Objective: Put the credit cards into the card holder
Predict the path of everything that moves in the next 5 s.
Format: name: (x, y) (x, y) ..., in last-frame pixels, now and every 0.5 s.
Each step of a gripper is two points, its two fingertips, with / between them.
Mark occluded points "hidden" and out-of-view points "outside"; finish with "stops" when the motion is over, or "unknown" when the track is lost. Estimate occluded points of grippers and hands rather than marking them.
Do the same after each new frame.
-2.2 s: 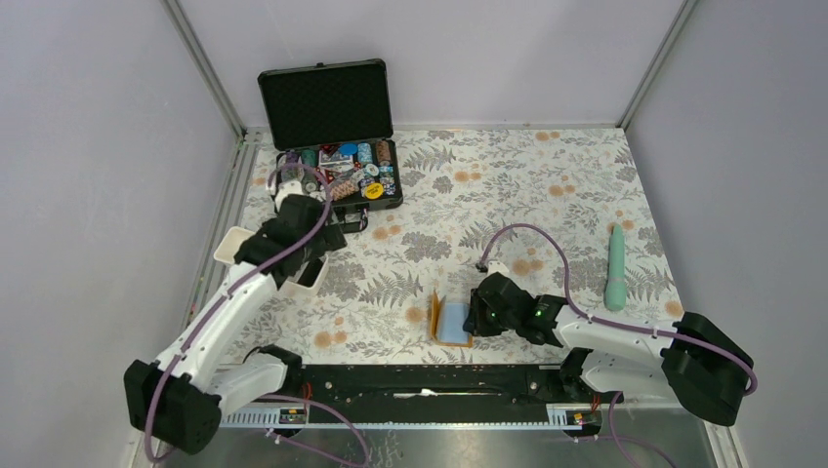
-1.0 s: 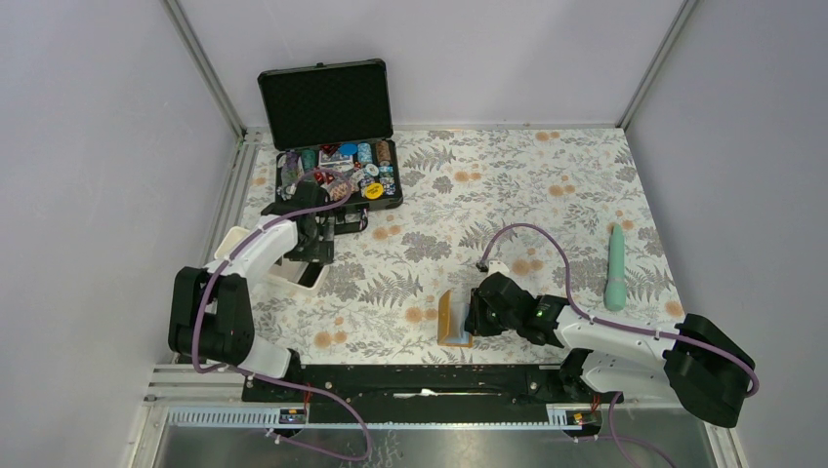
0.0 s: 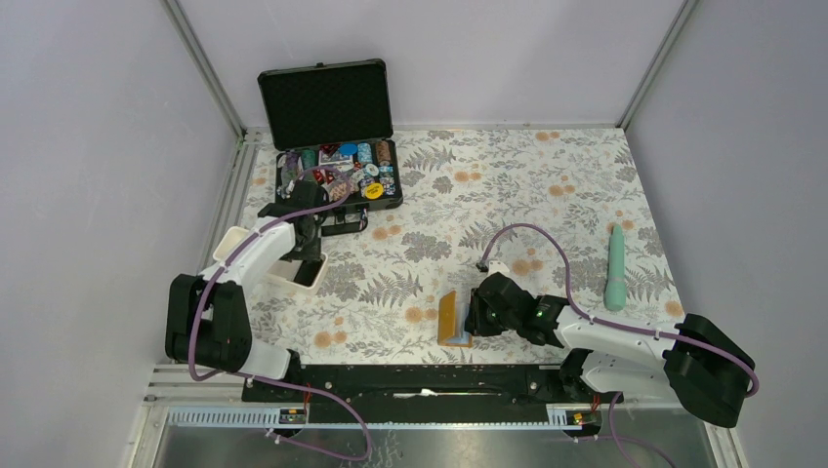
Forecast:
black credit card: (308, 271) (310, 271) (309, 271) (306, 271) (302, 270) (295, 268) (292, 264) hidden (353, 262) (389, 281) (408, 294)
white rectangular tray: (270, 260) (270, 260) (269, 260) (268, 260) (266, 259) (254, 257) stops
robot's left gripper: (291, 259)/(307, 259) (290, 259)/(313, 259) (293, 265)/(314, 265) (290, 264)/(307, 265) (291, 261)/(302, 262) (296, 260)/(299, 260) (297, 258)/(298, 258) (287, 241)/(288, 241) (340, 252)/(341, 252) (385, 279)/(386, 279) (401, 286)/(401, 286)
robot's right gripper: (464, 326)/(468, 326) (464, 326)/(468, 326) (464, 327)/(469, 326) (464, 328)/(468, 327) (464, 328)/(468, 327) (464, 328)/(468, 327) (464, 327)/(468, 327) (466, 324)/(466, 324) (459, 315)/(459, 315) (439, 310)/(439, 310) (427, 311)/(427, 311)

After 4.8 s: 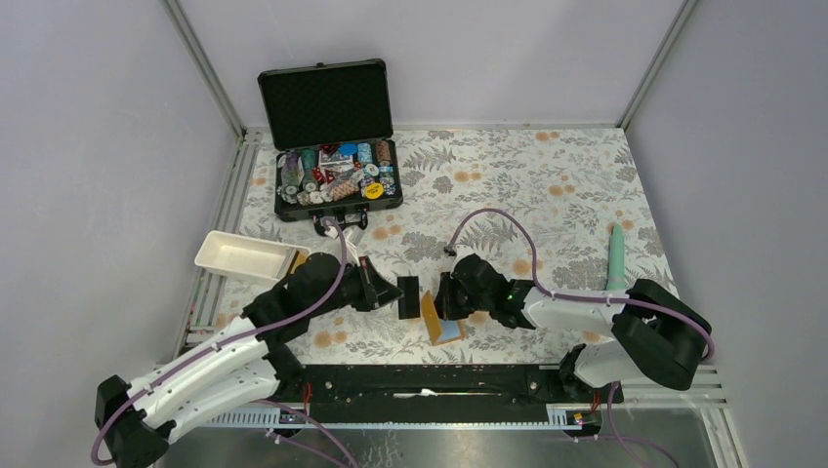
orange card holder: (442, 319) (433, 322) (422, 330) (419, 333) (419, 334) (413, 334) (409, 337) (395, 339) (391, 332) stops
black credit card: (409, 296) (405, 290) (392, 287) (396, 297) (393, 297) (384, 281) (381, 290) (363, 290) (363, 301) (375, 316) (372, 318)
robot's left gripper: (401, 291)/(402, 291) (397, 285)/(398, 285) (385, 284)/(385, 284) (389, 294)/(390, 293) (386, 294)/(387, 294) (377, 278)/(378, 277) (374, 286)/(375, 286) (353, 285)/(354, 285) (357, 298)/(358, 298) (372, 311)/(373, 311) (365, 314)/(366, 314)
robot's right gripper: (430, 311)/(430, 311) (421, 312)/(421, 312) (416, 330)/(416, 330) (416, 345)/(416, 345) (413, 342)/(413, 342) (406, 344)/(409, 342) (397, 338)/(402, 335) (385, 325)/(394, 320) (387, 314)/(396, 310) (380, 316)/(388, 312) (380, 315)/(388, 311)

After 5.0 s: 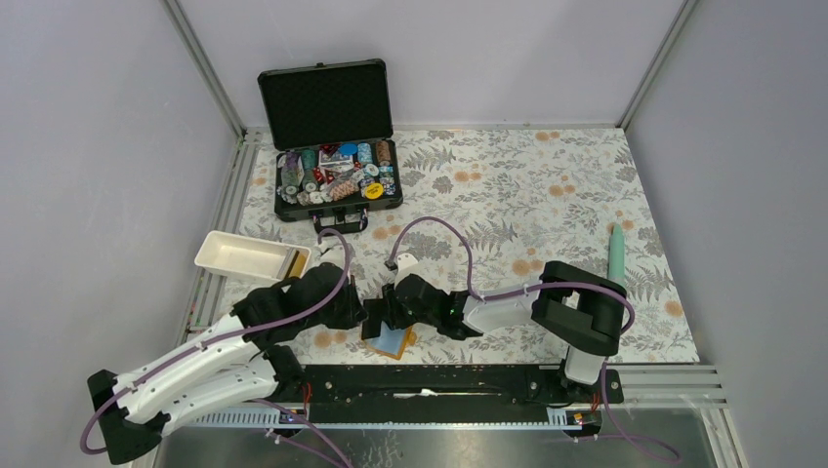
orange card holder: (388, 332) (384, 328) (383, 328) (382, 328) (384, 329) (393, 332) (404, 333) stops
black credit card: (371, 318) (358, 319) (362, 314) (364, 314) (369, 316) (381, 325) (391, 330) (394, 332) stops
robot's left gripper: (364, 314)/(365, 314) (354, 315)/(355, 315) (359, 311)/(360, 311) (360, 310)/(361, 310) (363, 312)/(364, 312) (376, 319)/(377, 319) (385, 324)/(386, 324) stops
robot's right gripper: (380, 315)/(388, 311) (380, 315)/(388, 311) (393, 317)/(410, 309) (405, 336)/(422, 329) (416, 329)/(416, 329) (434, 321)/(434, 321) (440, 321)/(440, 321) stops

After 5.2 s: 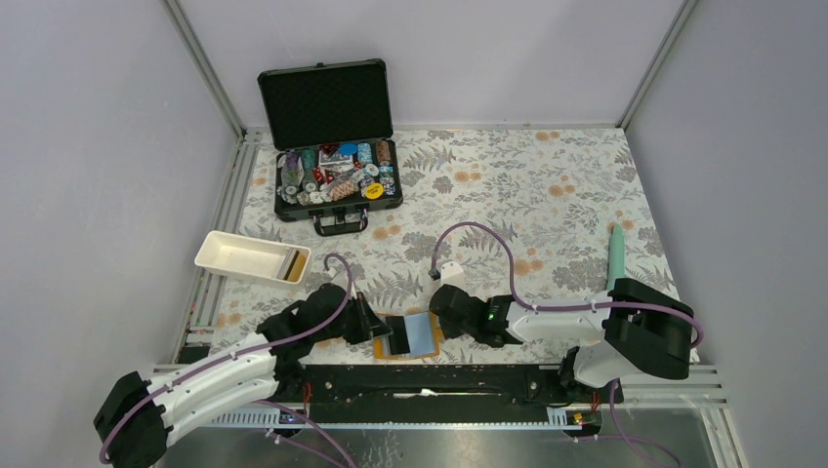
robot's right gripper: (442, 321)/(442, 321) (442, 320)/(442, 320) (442, 320)/(442, 320) (440, 320)/(440, 320) (436, 317)/(451, 312) (430, 331)/(437, 328) (435, 334)/(444, 331) (430, 333)/(439, 331) (429, 333)/(437, 331) (431, 334)/(431, 334) (428, 334)/(428, 334)

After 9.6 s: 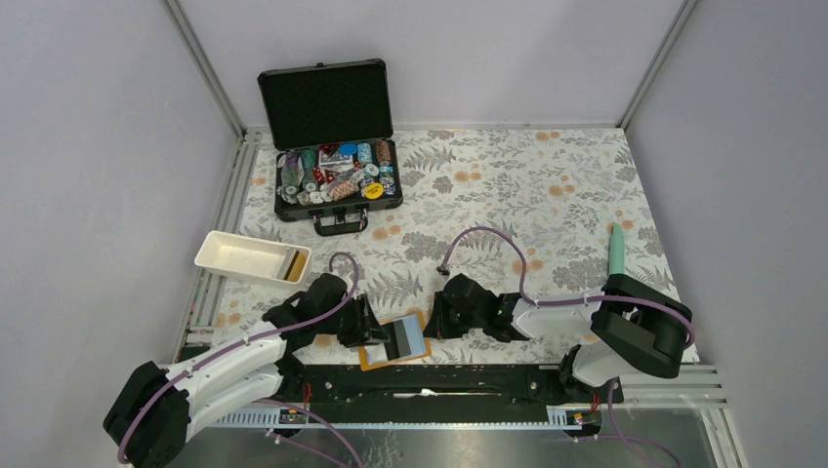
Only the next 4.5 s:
orange card holder: (395, 340) (395, 340) (397, 337) (404, 332) (420, 326) stops
black credit card: (397, 339) (401, 338) (409, 335) (418, 331) (432, 326) stops
robot's left gripper: (379, 341)/(388, 338) (387, 343)/(393, 341) (398, 340)/(402, 339) (389, 326)/(412, 323) (366, 323)/(396, 316) (385, 327)/(401, 322) (391, 327)/(396, 326) stops
robot's right gripper: (425, 333)/(425, 333) (425, 333)/(425, 333) (425, 333)/(425, 333) (436, 328)/(436, 328) (449, 325)/(449, 325) (451, 326)/(452, 326) (447, 327)/(452, 327) (443, 328)/(448, 327) (441, 329)/(445, 329) (434, 329)/(437, 328)

